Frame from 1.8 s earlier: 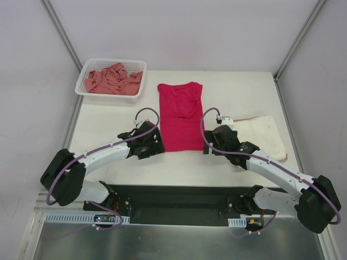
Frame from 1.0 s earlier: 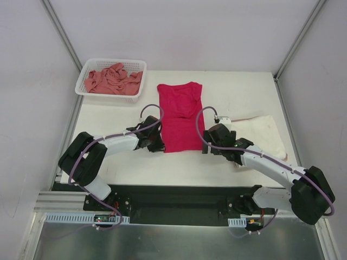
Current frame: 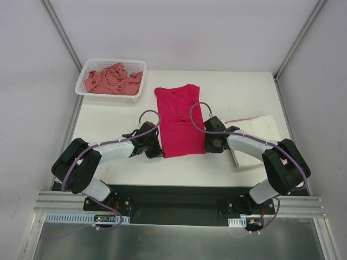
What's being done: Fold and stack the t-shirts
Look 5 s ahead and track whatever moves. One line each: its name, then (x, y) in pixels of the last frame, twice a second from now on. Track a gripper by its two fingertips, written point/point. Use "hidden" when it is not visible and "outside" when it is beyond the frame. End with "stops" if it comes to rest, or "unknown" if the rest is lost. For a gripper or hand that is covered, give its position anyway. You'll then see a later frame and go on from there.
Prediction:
crimson t-shirt: (181, 121) (181, 131) (182, 138) (183, 130) (182, 124) (180, 124) (180, 123) (180, 123) (181, 124) (180, 133) (181, 142)
robot's left gripper: (164, 155)/(164, 155) (167, 165)/(167, 165) (167, 162)/(167, 162) (159, 133)/(159, 133) (156, 116)/(156, 116) (155, 110)/(155, 110) (148, 113)/(158, 108) (153, 116)/(168, 108) (169, 134)/(184, 127) (163, 145)/(177, 138) (160, 159)/(174, 155)
robot's right gripper: (206, 151)/(211, 151) (208, 161)/(208, 161) (210, 161)/(210, 161) (210, 130)/(210, 130) (207, 109)/(207, 109) (202, 104)/(202, 104) (190, 102)/(204, 105) (191, 111)/(206, 113) (184, 127)/(197, 132) (185, 139)/(198, 144) (191, 155)/(207, 156)

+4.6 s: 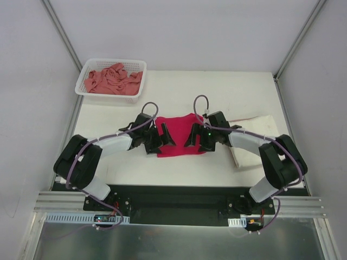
crimson t-shirt: (180, 136) (181, 145) (181, 145) (182, 145) (182, 145) (202, 148) (222, 149) (235, 144) (242, 137) (250, 138) (253, 141)
robot's left gripper: (161, 152)/(175, 145) (157, 153)/(171, 149) (141, 152)/(157, 146) (138, 155)/(154, 148) (137, 156)/(154, 150) (136, 154)/(152, 148) (135, 152)/(152, 146) (135, 152)/(152, 146) stops
robot's right gripper: (185, 146)/(198, 150) (195, 146)/(212, 147) (195, 139)/(213, 141) (196, 142)/(207, 143) (198, 142)/(198, 142) (220, 139)/(220, 139) (229, 135)/(230, 135) (241, 129)/(241, 129) (252, 124)/(253, 123) (264, 125)/(264, 125) (270, 129)/(279, 127)

